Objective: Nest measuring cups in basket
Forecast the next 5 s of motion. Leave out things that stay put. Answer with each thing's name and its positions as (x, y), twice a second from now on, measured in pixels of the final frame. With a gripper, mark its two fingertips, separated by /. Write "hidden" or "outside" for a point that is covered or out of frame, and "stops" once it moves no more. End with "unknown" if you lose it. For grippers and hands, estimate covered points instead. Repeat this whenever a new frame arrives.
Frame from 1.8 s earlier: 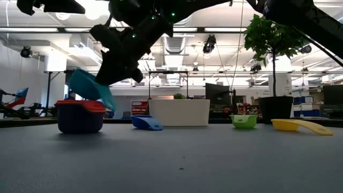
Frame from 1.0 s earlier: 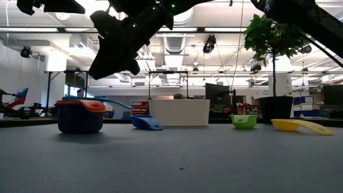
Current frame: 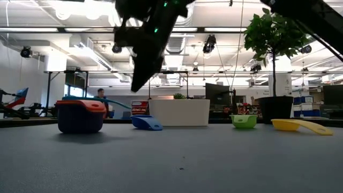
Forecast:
robot's left gripper: outside (55, 31)/(55, 31) (46, 83)/(46, 83) (65, 113)/(65, 113) (75, 118)/(75, 118) (79, 117)/(79, 117) (80, 116)/(80, 116) (86, 115)/(86, 115) (88, 112)/(88, 112) (88, 112)/(88, 112) (84, 101)/(84, 101)
robot's right gripper: (133, 87)/(133, 87) (143, 79)/(143, 79) (130, 80)/(130, 80) (126, 83)/(126, 83) (124, 97)/(124, 97) (119, 97)/(119, 97) (120, 95)/(120, 95) (116, 94)/(116, 94) (121, 100)/(121, 100) (112, 98)/(112, 98) (120, 90)/(120, 90)

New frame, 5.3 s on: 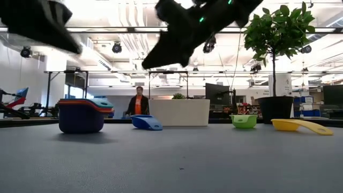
green measuring cup: (244, 121) (244, 121) (244, 121) (244, 121) (244, 121) (240, 120) (232, 120) (231, 121) (230, 121) (230, 120) (227, 118)
robot's left gripper: (79, 54)/(79, 54) outside outside (86, 3)/(86, 3) (84, 7)/(84, 7) stops
robot's right gripper: (140, 63)/(140, 63) (196, 65)/(196, 65) (229, 88)/(229, 88) (231, 95)/(241, 96) (236, 110)/(257, 109) (230, 118)/(251, 116) (225, 116)/(244, 116) (222, 114)/(239, 113) (223, 115)/(241, 113) (225, 116)/(243, 114) (230, 120)/(241, 118)

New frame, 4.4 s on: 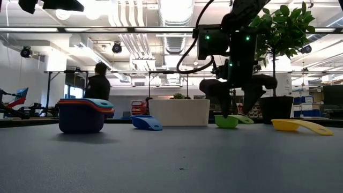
green measuring cup: (230, 121) (228, 118) (225, 116) (184, 79) (152, 58) (114, 68) (93, 77) (92, 85) (90, 94) (89, 103) (88, 105)
robot's left gripper: (83, 9)/(83, 9) (83, 9)/(83, 9) (83, 9)/(83, 9) (83, 8)/(83, 8) (83, 8)/(83, 8) (83, 8)/(83, 8) (83, 8)/(83, 8) (83, 8)/(83, 8) (83, 9)/(83, 9) (82, 12)/(82, 12) (63, 44)/(63, 44)
robot's right gripper: (227, 115)/(244, 112) (230, 120)/(242, 118) (226, 116)/(237, 114) (188, 74)/(198, 77) (155, 54)/(165, 61) (114, 60)/(126, 66) (97, 74)/(110, 78) (95, 77)/(111, 82) (110, 75)/(124, 79) (133, 81)/(135, 81) (147, 85)/(147, 85)

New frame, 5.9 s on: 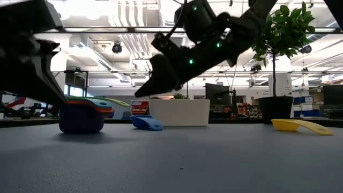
blue measuring cup: (146, 122) (146, 122) (146, 122) (146, 122) (146, 122) (146, 122) (146, 122) (146, 122) (145, 122) (141, 117) (136, 104)
robot's left gripper: (64, 103)/(64, 103) (74, 110)/(74, 110) (79, 107)/(79, 107) (81, 108)/(81, 108) (79, 101)/(79, 101) (88, 24)/(88, 24) (89, 13)/(89, 13) stops
robot's right gripper: (135, 90)/(135, 90) (117, 108)/(117, 108) (115, 104)/(115, 104) (110, 95)/(110, 95) (124, 96)/(124, 96) (144, 85)/(144, 85) (145, 104)/(152, 104) (143, 116)/(161, 115) (143, 126)/(159, 124) (146, 126)/(153, 125) (138, 106)/(146, 107)

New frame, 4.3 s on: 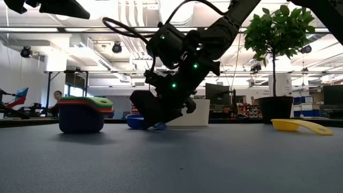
blue measuring cup: (143, 122) (138, 109) (121, 89) (105, 73) (94, 76) (86, 93) (85, 102) stops
robot's right gripper: (145, 127)/(154, 126) (145, 117)/(153, 117) (121, 87)/(129, 89) (104, 66)/(114, 73) (95, 69)/(105, 77) (90, 75)/(102, 84) (91, 72)/(106, 83) (124, 69)/(132, 74) (180, 64)/(180, 64) (237, 78)/(237, 78) (271, 82)/(276, 79)

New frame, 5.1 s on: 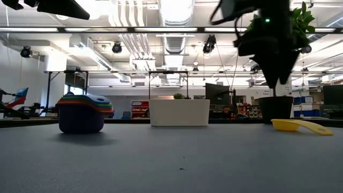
yellow measuring cup: (299, 126) (299, 126) (299, 126) (295, 125) (282, 117) (235, 94) (177, 81) (134, 78) (95, 77) (97, 88) (91, 99)
robot's right gripper: (276, 84)/(285, 80) (289, 103)/(311, 102) (292, 121)/(313, 120) (296, 126)/(309, 126) (286, 119)/(297, 120) (237, 93)/(247, 96) (175, 78)/(183, 81) (132, 72)/(141, 78) (97, 71)/(108, 79) (97, 83)/(108, 89) (92, 78)/(107, 87)

